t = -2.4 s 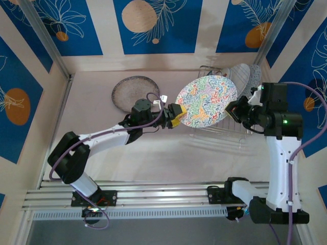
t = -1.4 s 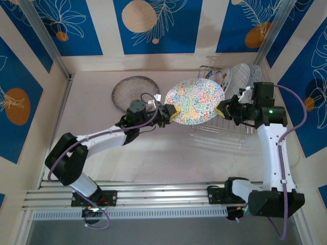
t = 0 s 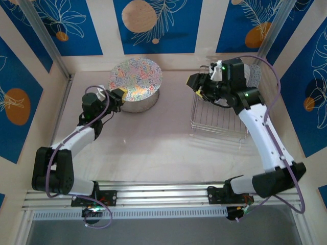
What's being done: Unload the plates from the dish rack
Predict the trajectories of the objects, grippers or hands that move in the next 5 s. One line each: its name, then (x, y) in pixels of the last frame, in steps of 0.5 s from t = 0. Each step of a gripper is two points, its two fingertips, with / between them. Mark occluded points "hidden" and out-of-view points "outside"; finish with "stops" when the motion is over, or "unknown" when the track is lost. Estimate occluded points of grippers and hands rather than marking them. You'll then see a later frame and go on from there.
multicolored patterned plate: (135, 80) (135, 87) (135, 94) (135, 97) (135, 95) stops
robot's left gripper: (126, 91)/(126, 90) (125, 98)/(125, 97) (126, 106)/(126, 105) (127, 106)/(128, 105) (127, 102)/(127, 101) (128, 101)/(128, 101) (128, 102)/(128, 100) (127, 106)/(129, 99) (126, 109)/(129, 101) stops
robot's right gripper: (187, 83)/(194, 89) (191, 84)/(197, 88) (194, 86)/(200, 89) (195, 87)/(201, 90) (195, 87)/(201, 90) (195, 87)/(201, 90) (195, 88)/(201, 91) stops

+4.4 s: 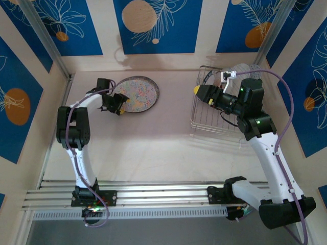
blue speckled plate: (243, 86) (243, 86) (243, 86) (243, 86) (243, 86) (243, 86) (243, 86) (243, 86) (244, 86) (251, 84) (259, 83)
robot's left gripper: (124, 110)/(128, 102) (124, 110)/(129, 102) (123, 111)/(128, 102) (134, 95)/(141, 86) (143, 100)/(151, 95) (137, 101)/(145, 98) (136, 104)/(144, 100) stops
robot's right gripper: (195, 89)/(201, 92) (195, 89)/(201, 93) (199, 89)/(206, 94) (242, 89)/(251, 97) (257, 93)/(263, 100) (250, 90)/(256, 96) (247, 89)/(251, 93) (245, 92)/(248, 94) (247, 92)/(248, 93) (252, 90)/(253, 91) (261, 91)/(262, 92)

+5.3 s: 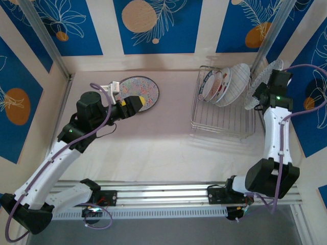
blue speckled plate: (264, 84) (273, 76) (263, 73) (240, 82) (218, 87) (208, 88) (202, 88) (196, 87) (190, 86) (166, 82) (148, 86)
robot's left gripper: (136, 103)/(144, 100) (139, 102)/(146, 99) (152, 105)/(158, 100) (175, 112)/(180, 105) (185, 112)/(189, 105) (187, 106)/(189, 102) (186, 103)/(187, 102) (183, 102)/(183, 102) (172, 98)/(172, 97) (150, 93)/(150, 93) (136, 98)/(136, 98)
robot's right gripper: (265, 92)/(266, 93) (276, 84)/(278, 85) (265, 83)/(267, 84) (245, 93)/(246, 94) (226, 97)/(227, 98) (217, 97)/(218, 98) (215, 98)/(216, 99) (214, 97)/(219, 105) (217, 96)/(224, 104) (207, 96)/(217, 97) (193, 95)/(204, 90)

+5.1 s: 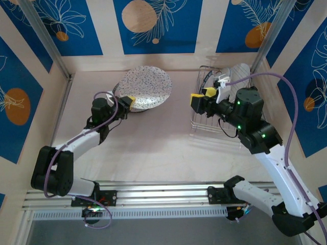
blue speckled plate: (144, 87) (141, 90) (138, 93) (135, 95) stops
robot's left gripper: (134, 99)/(134, 99) (126, 103)/(127, 102) (126, 109)/(126, 108) (125, 105)/(125, 104) (125, 104)/(125, 104) (125, 105)/(126, 102) (123, 108)/(126, 101) (121, 112)/(125, 104) (120, 112)/(124, 103) (120, 110)/(125, 102) (120, 110)/(126, 100)
robot's right gripper: (192, 95)/(203, 90) (189, 96)/(200, 91) (185, 95)/(196, 89) (184, 95)/(195, 90) (184, 96)/(195, 91) (185, 96)/(195, 92) (185, 96)/(196, 92) (186, 96)/(197, 92) (186, 96)/(198, 92) (187, 97)/(198, 93) (201, 92)/(214, 92)

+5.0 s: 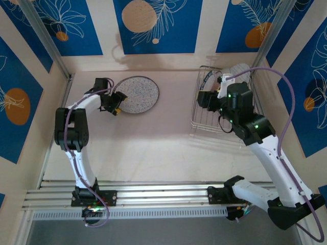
white plaid plate: (232, 85) (232, 85) (232, 85) (233, 85) (232, 84) (233, 82) (243, 78) (252, 78) (250, 85) (246, 93) (232, 94)
robot's left gripper: (120, 110)/(126, 100) (119, 109)/(127, 98) (143, 103)/(152, 95) (153, 102)/(163, 100) (151, 103)/(162, 101) (151, 103)/(162, 101) (155, 103)/(166, 101) (162, 104)/(171, 102) (172, 105)/(180, 100) (191, 118)/(198, 111) (200, 115)/(203, 107)
robot's right gripper: (201, 92)/(215, 92) (240, 85)/(251, 91) (239, 85)/(247, 90) (237, 88)/(241, 90) (237, 86)/(238, 86) (238, 84)/(240, 84) (249, 81)/(251, 82) (256, 82)/(258, 83) (260, 92)/(262, 93) (253, 99)/(255, 100) (235, 99)/(236, 100)

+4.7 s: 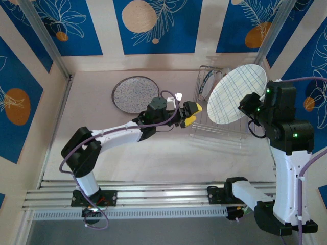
white plaid plate: (237, 94) (229, 94) (220, 94) (218, 94) (218, 94) (218, 93) (207, 87) (191, 78) (173, 77) (157, 80) (144, 85)
robot's left gripper: (196, 118)/(202, 110) (201, 112)/(203, 106) (201, 107)/(202, 104) (200, 109)/(201, 105) (199, 106)/(199, 104) (198, 103)/(198, 102) (189, 98)/(189, 98) (175, 90)/(175, 90) (159, 87)/(159, 86) (142, 92)/(142, 92) (134, 97)/(134, 97)
robot's right gripper: (246, 100)/(247, 101) (232, 99)/(233, 100) (228, 99)/(229, 100) (230, 99)/(231, 100) (230, 99)/(230, 100) (229, 97)/(235, 104) (232, 95)/(239, 102) (223, 89)/(232, 93) (208, 88)/(220, 85) (193, 96)/(211, 83) (189, 96)/(206, 84)

